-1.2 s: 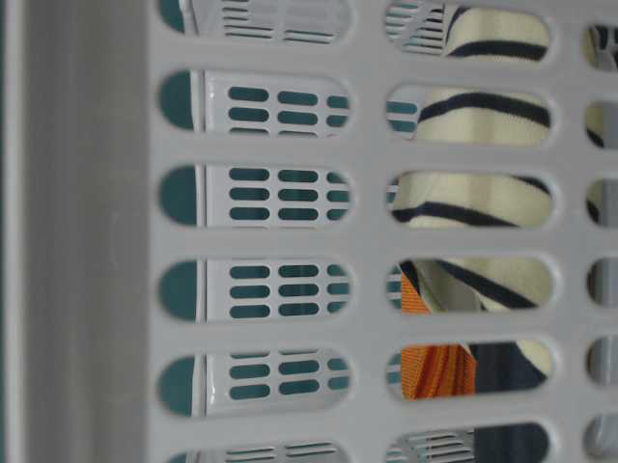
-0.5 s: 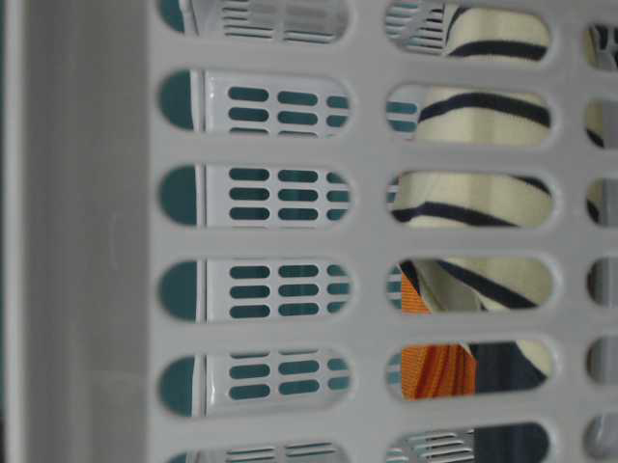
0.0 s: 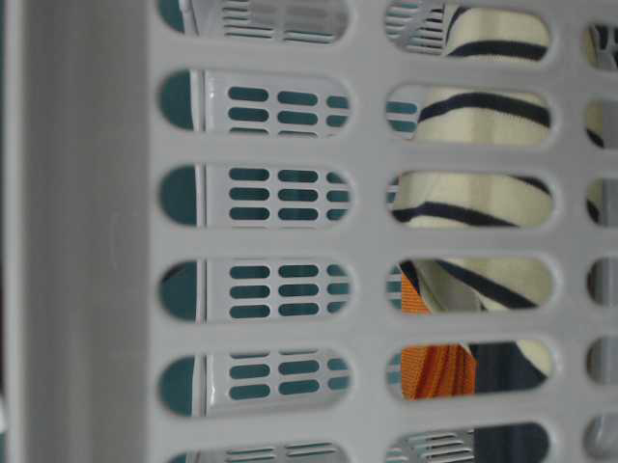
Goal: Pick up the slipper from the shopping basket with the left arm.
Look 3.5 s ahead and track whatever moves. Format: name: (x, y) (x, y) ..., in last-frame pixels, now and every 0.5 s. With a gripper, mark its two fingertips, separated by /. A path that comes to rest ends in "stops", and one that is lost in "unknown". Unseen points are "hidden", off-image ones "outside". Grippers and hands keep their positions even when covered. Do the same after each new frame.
cream and navy striped slipper: (500, 224) (501, 225) (456, 224) (340, 218) (222, 213) (104, 206) (76, 209) (116, 219)
black and white robot gripper: (140, 159)/(187, 263) (345, 176)/(353, 248) (425, 186)/(409, 238) (310, 184)/(295, 236) (194, 183)/(180, 231) (75, 180)/(64, 218) (48, 183)/(38, 219) (89, 190)/(79, 231)

